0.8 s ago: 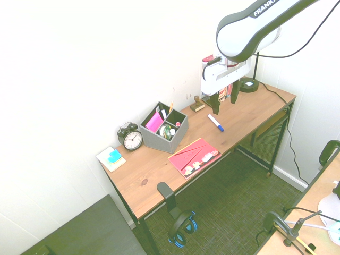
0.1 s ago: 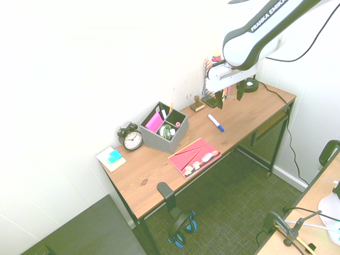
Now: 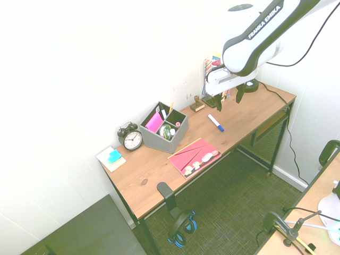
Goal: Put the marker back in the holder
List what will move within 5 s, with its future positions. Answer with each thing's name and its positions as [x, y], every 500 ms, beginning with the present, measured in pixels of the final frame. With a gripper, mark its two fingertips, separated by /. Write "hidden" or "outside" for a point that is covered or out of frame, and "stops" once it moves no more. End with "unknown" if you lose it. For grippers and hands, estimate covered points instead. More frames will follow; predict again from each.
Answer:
white marker with blue cap: [216, 123] [216, 123] [216, 123] [216, 123] [215, 123] [214, 120] [204, 109] [187, 102] [175, 113] [178, 119] [177, 122]
robot gripper: [219, 111]/[237, 103] [219, 119]/[235, 112] [218, 127]/[233, 121] [218, 132]/[229, 127] [218, 131]/[224, 128] [217, 126]/[221, 124] [205, 113]/[210, 112] [185, 103]/[191, 103] [173, 111]/[178, 113] [177, 118]/[182, 119] [186, 113]/[197, 113]

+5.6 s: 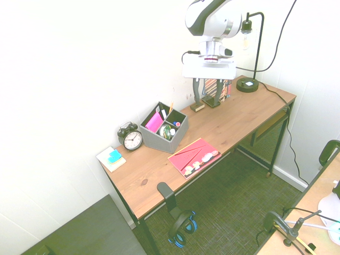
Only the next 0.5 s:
robot gripper: [198, 105]/[215, 105] [215, 107]/[232, 99]

